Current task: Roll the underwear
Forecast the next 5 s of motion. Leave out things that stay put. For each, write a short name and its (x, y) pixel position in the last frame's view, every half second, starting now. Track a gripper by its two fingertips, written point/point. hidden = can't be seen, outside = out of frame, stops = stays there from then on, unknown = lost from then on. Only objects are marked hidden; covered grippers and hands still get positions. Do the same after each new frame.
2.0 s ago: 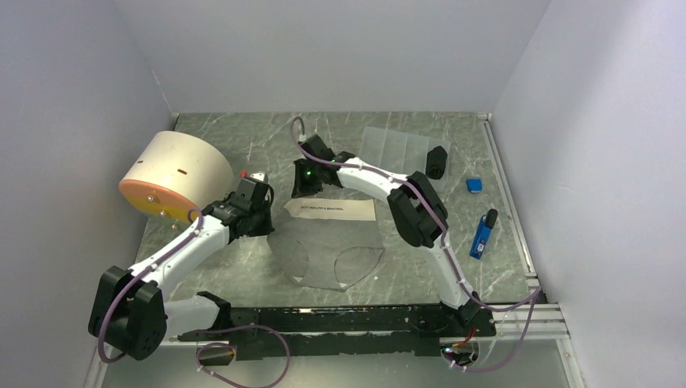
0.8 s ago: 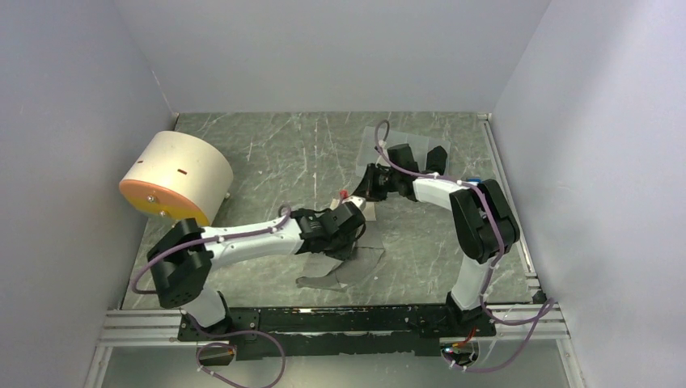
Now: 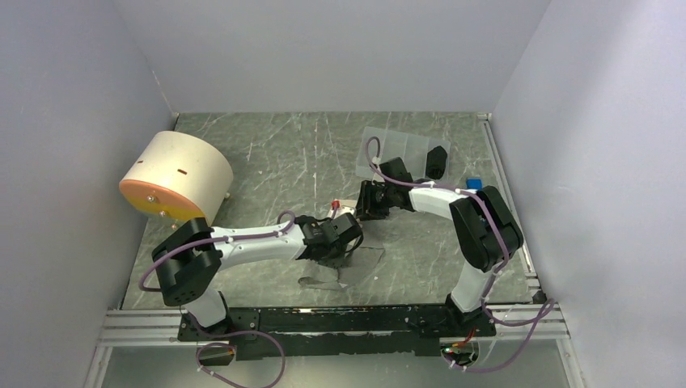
robot's left gripper: (336, 264)/(336, 264) (336, 263)/(336, 263) (336, 264)/(336, 264) (336, 264)/(336, 264) (337, 263)/(337, 263) (353, 253)/(353, 253) (365, 253)/(365, 253) (372, 247)/(372, 247) (372, 248)/(378, 249) (334, 235)/(354, 238) (302, 272)/(322, 272)
robot's right gripper: (353, 217)/(360, 218) (358, 218)/(366, 219) (354, 227)/(361, 228) (356, 226)/(362, 227) (360, 226)/(360, 226) (367, 206)/(367, 206) (370, 203)/(370, 203) (372, 199)/(373, 199) (370, 199)/(377, 199) (379, 199)/(390, 201) (371, 213)/(381, 215)

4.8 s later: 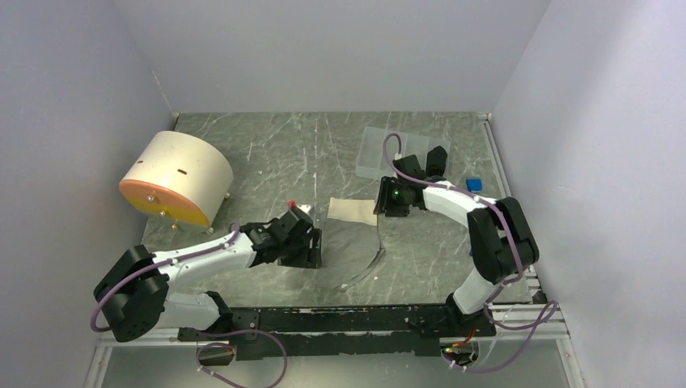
robot's left gripper: (300, 263)/(321, 264) (309, 279)/(323, 279) (320, 288)/(322, 288) (322, 290)/(323, 290) (312, 288)/(322, 287) (306, 277)/(322, 277) (305, 275)/(321, 275) (309, 269)/(326, 269) (312, 266)/(329, 266) (311, 264)/(327, 265) (305, 260)/(322, 259)
robot's right gripper: (375, 212)/(386, 214) (365, 214)/(374, 215) (342, 218)/(345, 218) (330, 206)/(330, 206) (326, 202)/(336, 201) (368, 234)/(387, 237) (375, 246)/(382, 248) (376, 244)/(388, 247) (373, 244)/(383, 247) (375, 246)/(382, 249) (376, 244)/(377, 244)

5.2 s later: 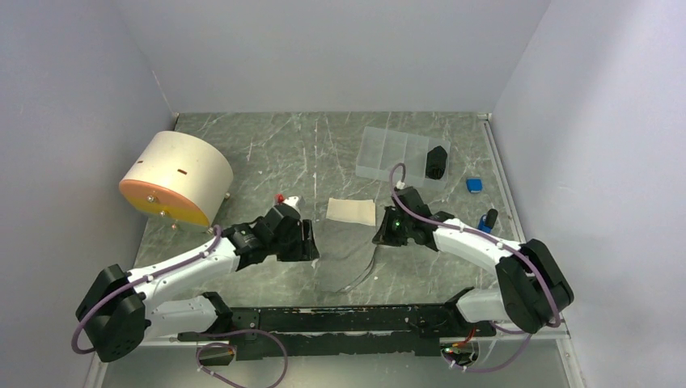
robot's left gripper: (301, 255)/(318, 254) (308, 230)/(324, 229) (343, 214)/(357, 215) (344, 236)/(359, 238) (353, 240)/(367, 244) (369, 240)/(384, 246) (371, 248)/(387, 255) (375, 247)/(385, 251) (377, 245)/(382, 247) (376, 250)/(376, 250) (371, 244)/(371, 244)
robot's right gripper: (375, 240)/(375, 240) (370, 245)/(371, 245) (384, 228)/(395, 232) (372, 205)/(380, 208) (368, 202)/(372, 203) (369, 202)/(372, 203) stops

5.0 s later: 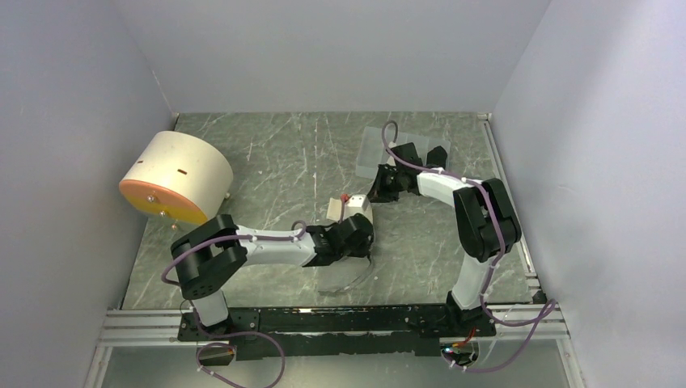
robot's left gripper: (370, 245)/(370, 245) (359, 245)/(359, 245) (342, 243)/(342, 243) (329, 246)/(329, 246) (325, 243)/(325, 243) (328, 247)/(328, 247) (319, 249)/(325, 248) (313, 217)/(331, 214) (321, 214)/(330, 213) (329, 210)/(329, 210) (318, 203)/(329, 203)
robot's right gripper: (366, 200)/(366, 200) (358, 197)/(358, 197) (347, 197)/(347, 197) (337, 200)/(337, 200) (340, 198)/(340, 198) (337, 194)/(339, 194) (330, 194)/(336, 194) (349, 206)/(357, 206) (359, 238)/(367, 239) (354, 246)/(362, 248) (349, 259)/(360, 261)

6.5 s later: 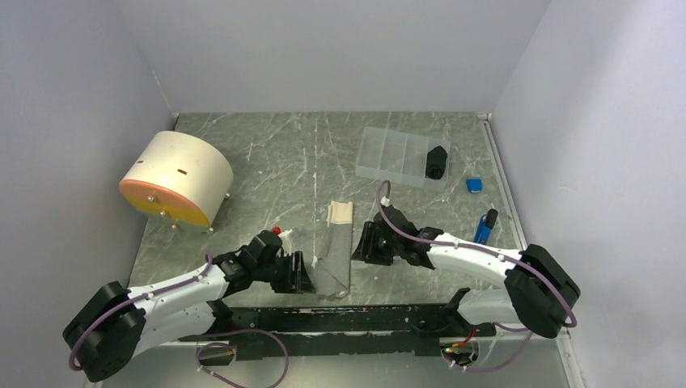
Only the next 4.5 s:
grey underwear with beige waistband: (336, 253) (333, 249) (330, 244) (327, 240) (324, 236) (321, 232) (318, 228) (315, 223) (313, 219) (311, 217)
robot's left gripper: (303, 290)/(314, 289) (307, 291)/(317, 288) (314, 290)/(315, 289) (300, 281)/(300, 281) (285, 275)/(285, 275) (277, 262)/(277, 262) (279, 226)/(279, 226) (271, 204)/(271, 204) (259, 196)/(274, 202) (253, 176)/(275, 180)
robot's right gripper: (353, 257)/(365, 259) (353, 251)/(366, 253) (353, 249)/(366, 251) (333, 227)/(349, 226) (302, 201)/(314, 197) (320, 206)/(329, 202) (336, 203)/(344, 200) (341, 202)/(355, 199) (340, 211)/(349, 203) (342, 215)/(345, 207)

